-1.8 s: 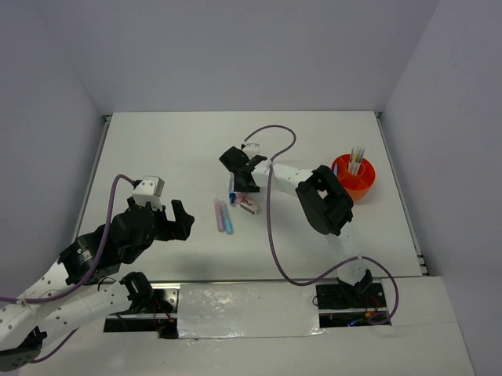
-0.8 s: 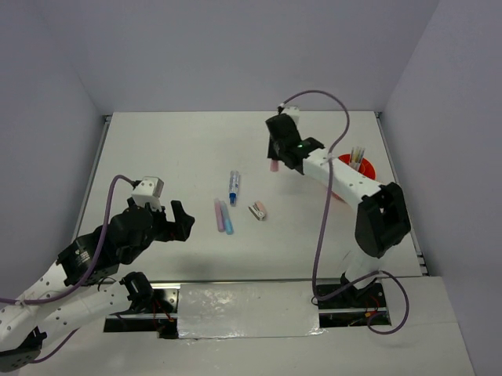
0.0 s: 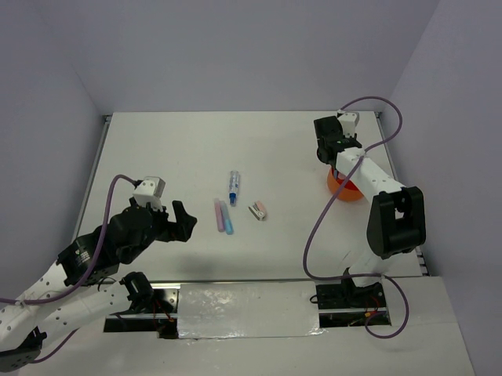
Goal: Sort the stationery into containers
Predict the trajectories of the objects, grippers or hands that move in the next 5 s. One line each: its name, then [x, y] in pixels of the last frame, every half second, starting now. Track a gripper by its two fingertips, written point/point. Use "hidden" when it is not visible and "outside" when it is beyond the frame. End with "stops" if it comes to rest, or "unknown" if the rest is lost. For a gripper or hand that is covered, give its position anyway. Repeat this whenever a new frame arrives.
pink mini stapler: [258, 211] [258, 211] [258, 211] [258, 211] [258, 211] [258, 211] [258, 211] [258, 211] hidden [271, 219] [269, 220]
robot's left gripper: [169, 214]/[197, 218] [170, 214]/[197, 218] [171, 213]/[198, 218] [171, 214]/[200, 217] [193, 214]/[222, 212] [244, 194]/[269, 184] [246, 206]/[267, 198] [250, 213]/[261, 209] [256, 218]/[266, 220] [269, 216]/[277, 224] [270, 216]/[278, 224]
robot's right gripper: [347, 158]/[353, 159] [344, 158]/[351, 159] [336, 157]/[350, 159] [295, 176]/[309, 176] [282, 213]/[299, 211] [310, 207]/[329, 210] [307, 212]/[326, 213] [305, 213]/[324, 214] [300, 207]/[321, 209] [274, 203]/[288, 207] [264, 210]/[270, 211]

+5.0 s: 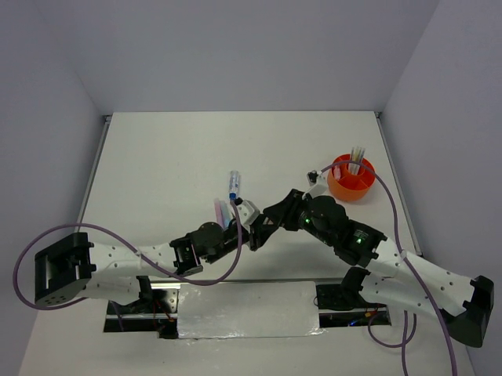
pink mini stapler: [268, 220] [282, 204] [342, 149] [369, 164] [372, 171] [370, 172] [366, 179] [366, 179] hidden hidden hidden
robot's left gripper: [270, 216]/[278, 224] [241, 196]/[268, 207] [169, 207]/[199, 208] [163, 218]/[191, 224] [159, 221]/[186, 227] [157, 220]/[183, 227] [159, 220]/[186, 227] [194, 205]/[222, 205] [220, 164]/[243, 165] [227, 181]/[243, 182] [237, 179]/[246, 179]
robot's right gripper: [264, 210]/[271, 211] [281, 185]/[289, 188] [343, 131]/[350, 136] [378, 148]/[386, 152] [378, 155]/[386, 159] [375, 156]/[382, 159] [370, 154]/[382, 161] [327, 129]/[355, 133] [319, 179]/[345, 182] [313, 190]/[337, 191] [309, 196]/[332, 197]

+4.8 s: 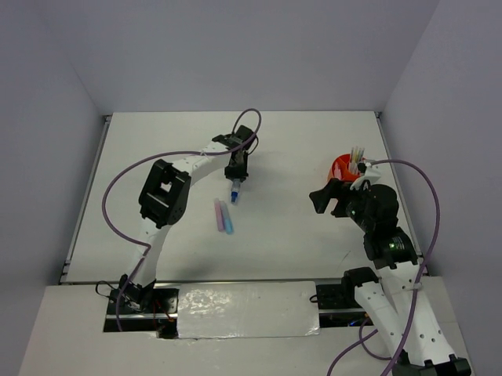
clear bottle with blue cap: [236, 186] [248, 175] [259, 165] [258, 164] [257, 164] [260, 187] [262, 209] [262, 213] [262, 212] [258, 210] [257, 206]
robot's left gripper: [235, 180]/[240, 180] [246, 155]/[255, 152] [255, 150]/[257, 148] [259, 149]/[258, 149] [256, 151]/[257, 153] [242, 171]/[255, 187] [245, 202]/[252, 219] [249, 211]/[251, 220] [249, 210]/[250, 219] [247, 209]/[247, 219] [245, 206]/[245, 215]
robot's right gripper: [310, 193]/[334, 193] [300, 198]/[317, 197] [283, 205]/[288, 196] [263, 183]/[269, 176] [258, 181]/[261, 177] [275, 207]/[277, 200] [275, 223]/[275, 215] [270, 222]/[270, 214] [271, 231]/[268, 210] [268, 211]/[270, 196] [274, 207]/[274, 199]

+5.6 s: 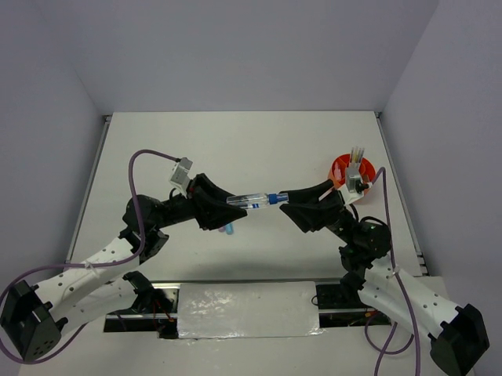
clear bottle with blue cap: [257, 201] [258, 200] [260, 199] [287, 179] [314, 159] [341, 139] [355, 141] [355, 150] [355, 155] [356, 162] hidden
robot's left gripper: [246, 202]/[245, 211] [247, 202]/[246, 211] [248, 202]/[248, 210] [236, 181]/[250, 189] [164, 195]/[193, 197] [162, 207]/[190, 213] [160, 207]/[188, 215] [156, 208]/[183, 216] [153, 208]/[180, 217] [152, 208]/[179, 216] [178, 210]/[207, 209]
robot's right gripper: [280, 203]/[279, 191] [276, 201]/[274, 189] [272, 197]/[272, 192] [275, 174]/[277, 170] [335, 109]/[342, 111] [349, 114]/[356, 116] [358, 126]/[365, 128] [357, 136]/[364, 137] [356, 140]/[362, 142] [346, 145]/[365, 149] [306, 116]/[337, 115]

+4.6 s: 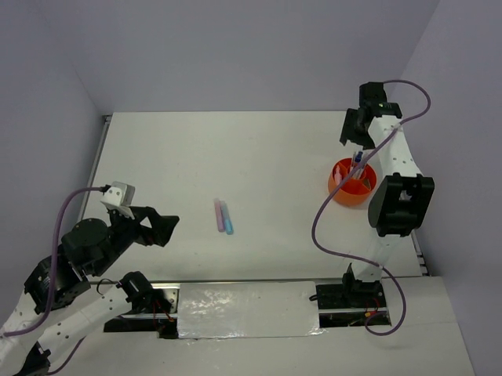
pink highlighter: [219, 215] [219, 215] [218, 215] [217, 215] [212, 214] [212, 208] [212, 204] [211, 206] [216, 206] [261, 190] [294, 181]
blue highlighter: [227, 218] [227, 218] [234, 216] [242, 214] [252, 211] [254, 210] [256, 209] hidden hidden hidden [256, 209]
robot's left gripper: [152, 208]/[179, 215] [182, 210]/[211, 209] [200, 209]/[224, 206] [202, 210]/[223, 208] [207, 210]/[214, 209] [203, 210]/[208, 209] [212, 198]/[214, 197] [212, 196]/[212, 196] [210, 198]/[212, 200] [176, 179]/[193, 174] [207, 193]/[225, 199]
robot's right gripper: [345, 143]/[364, 147] [302, 124]/[334, 122] [301, 165]/[321, 163] [298, 174]/[316, 170] [289, 182]/[313, 177] [262, 216]/[278, 207] [226, 223]/[237, 215] [215, 220]/[217, 216] [218, 221]/[220, 218] [290, 193]/[295, 195] [277, 188]/[282, 186]

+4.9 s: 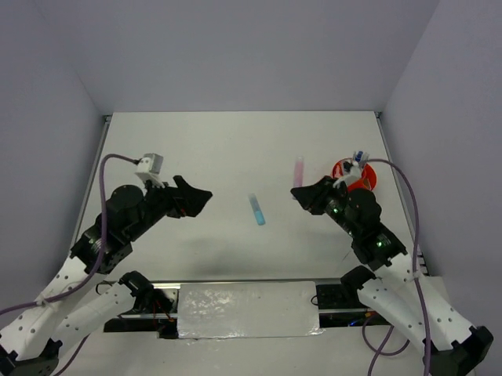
pink highlighter: [298, 177] [272, 202] [247, 226] [244, 220] [242, 213] [232, 212] [228, 210] [266, 182] [292, 164] hidden [355, 190]
robot's left gripper: [190, 191]/[212, 192] [229, 203]/[240, 219] [236, 211]/[239, 228] [239, 219]/[240, 223] [232, 209]/[233, 213] [220, 210]/[218, 215] [219, 207]/[217, 212] [218, 202]/[216, 212] [184, 182]/[201, 177] [190, 201]/[215, 199] [196, 205]/[221, 204]
robot's right gripper: [292, 188]/[296, 189] [258, 233]/[259, 226] [259, 238]/[260, 231] [255, 236]/[256, 229] [254, 234]/[261, 210] [267, 216]/[263, 195] [250, 216]/[247, 200] [245, 204]/[244, 199] [328, 167]/[333, 169] [359, 179]/[365, 181] [357, 177]/[362, 179]

